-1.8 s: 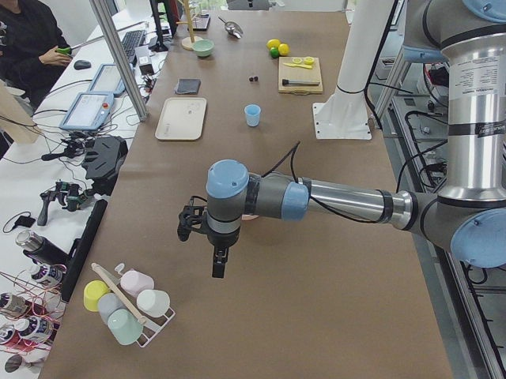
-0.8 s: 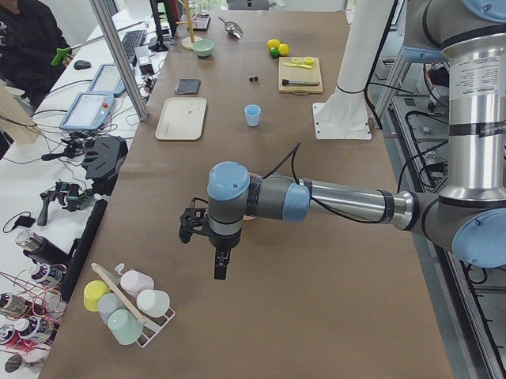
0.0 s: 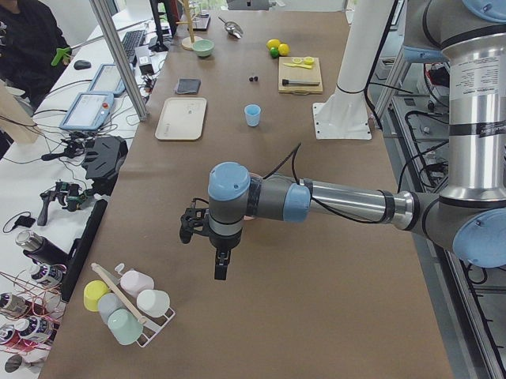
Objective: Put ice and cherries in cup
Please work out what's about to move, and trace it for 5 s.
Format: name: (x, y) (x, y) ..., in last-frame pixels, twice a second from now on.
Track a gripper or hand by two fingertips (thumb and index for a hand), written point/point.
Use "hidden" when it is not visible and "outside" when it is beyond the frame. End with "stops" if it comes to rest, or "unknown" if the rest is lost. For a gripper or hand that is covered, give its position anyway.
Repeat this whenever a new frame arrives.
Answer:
robot's left gripper: (221, 277)/(225, 248) (220, 276)/(224, 247) (219, 275)/(224, 247) (218, 275)/(223, 247) (217, 272)/(223, 244) (210, 254)/(218, 227) (208, 221)/(217, 198) (214, 197)/(225, 178) (230, 190)/(240, 173) (237, 190)/(244, 178) (238, 196)/(245, 184)

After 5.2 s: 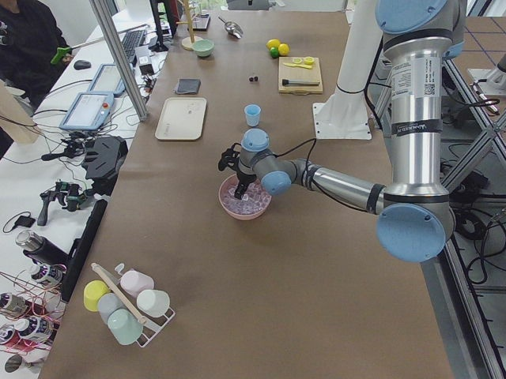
clear ice cube: (241, 203) (241, 203) (241, 203) (240, 200) (238, 195) (235, 189) (241, 165) (248, 139) (254, 113) hidden hidden
human hand: outside outside outside outside outside (74, 51)/(82, 58) (76, 52)/(85, 59) (78, 54)/(87, 61) (80, 55)/(90, 62) (81, 55)/(90, 62) (94, 50)/(103, 55)
robot's left gripper: (239, 199)/(246, 186) (240, 203)/(245, 193) (242, 203)/(247, 193) (244, 203)/(249, 194) (246, 199)/(248, 194) (239, 188)/(241, 184) (223, 142)/(225, 137) (240, 109)/(242, 105) (254, 106)/(256, 102) (254, 110)/(256, 104) (246, 119)/(251, 104)

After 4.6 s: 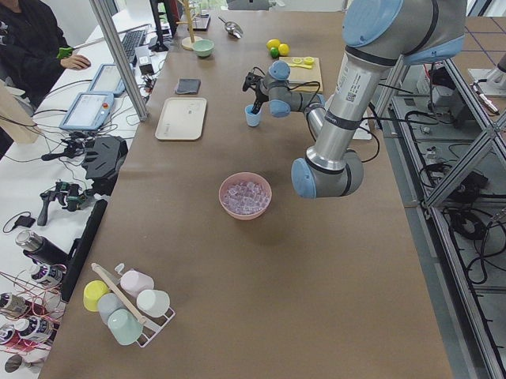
human hand: (81, 55)/(90, 62) (100, 48)/(109, 51) (119, 41)/(128, 41) (116, 42)/(125, 39) (90, 52)/(98, 49) (84, 55)/(93, 59) (81, 56)/(91, 63) (81, 56)/(91, 63) (81, 56)/(91, 63) outside outside
robot's left gripper: (252, 113)/(256, 102) (242, 124)/(248, 110) (236, 160)/(245, 145) (243, 197)/(253, 180) (249, 206)/(257, 188) (254, 204)/(263, 187) (256, 206)/(264, 191) (256, 209)/(264, 194) (258, 211)/(265, 196) stops

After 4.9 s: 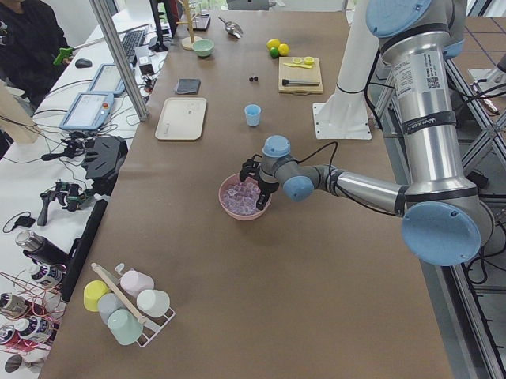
clear ice cube: (258, 208) (251, 200) (244, 191) (238, 182) (242, 158) (246, 132) (251, 108) hidden hidden hidden hidden
robot's left gripper: (260, 210)/(266, 199) (261, 208)/(266, 199) (256, 204)/(261, 195) (239, 184)/(244, 174) (232, 129)/(235, 119) (248, 106)/(250, 98) (250, 108)/(252, 100) (254, 110)/(256, 102) (254, 112)/(257, 98) (239, 118)/(243, 103) (214, 123)/(220, 110)
robot's right gripper: (251, 5)/(251, 1) (251, 5)/(251, 1) (250, 5)/(250, 1) (250, 5)/(250, 1) (250, 5)/(250, 1) (251, 5)/(251, 1) (250, 5)/(251, 1) (250, 5)/(250, 1) (250, 5)/(250, 1) (246, 6)/(246, 2) (240, 24)/(240, 19)

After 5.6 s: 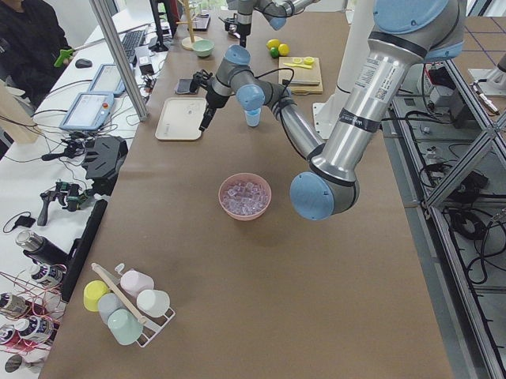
robot's left gripper: (201, 131)/(207, 117) (201, 134)/(207, 120) (202, 134)/(208, 120) (202, 133)/(208, 120) (202, 133)/(208, 119) (202, 133)/(208, 119) (203, 135)/(209, 121) (204, 145)/(209, 131) (204, 152)/(209, 138) stops
robot's right gripper: (243, 61)/(243, 54) (250, 74)/(249, 65) (252, 78)/(252, 70) (253, 80)/(252, 73) (253, 79)/(252, 76) (252, 76)/(252, 76) (246, 75)/(246, 75) (251, 89)/(251, 89) (254, 101)/(254, 101) (252, 106)/(252, 106) (253, 106)/(252, 102)

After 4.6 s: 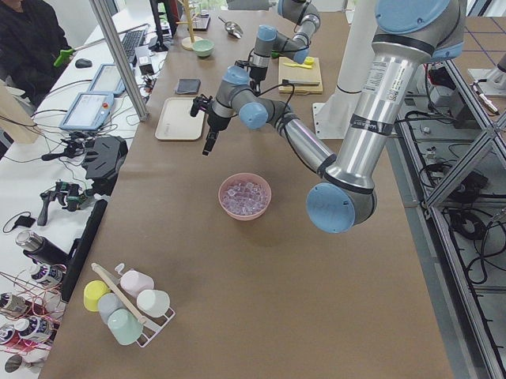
robot's left gripper: (205, 155)/(209, 141) (203, 156)/(208, 141) (194, 196)/(204, 179) (186, 244)/(198, 219) (198, 271)/(206, 242) (213, 286)/(222, 257) (219, 291)/(227, 262) stops
robot's right gripper: (252, 107)/(252, 106) (253, 101)/(251, 95) (243, 60)/(242, 50) (240, 21)/(237, 14) (244, 4)/outside (255, 5)/outside stops

